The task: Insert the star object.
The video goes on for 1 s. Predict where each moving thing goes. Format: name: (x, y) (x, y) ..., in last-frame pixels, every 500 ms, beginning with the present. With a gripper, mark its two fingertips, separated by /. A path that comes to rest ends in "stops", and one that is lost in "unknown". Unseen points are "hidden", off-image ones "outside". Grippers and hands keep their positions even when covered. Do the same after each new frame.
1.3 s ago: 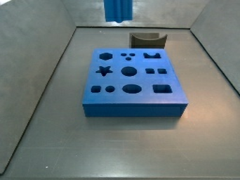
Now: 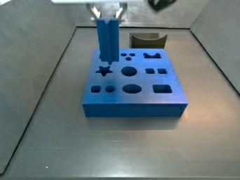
blue star-shaped peg: (108, 41) (107, 52) (98, 59)
blue block with shaped holes: (134, 83) (134, 83) (128, 83)
robot gripper: (100, 20)/(116, 20) (99, 33)/(114, 33) (91, 42)/(105, 43)

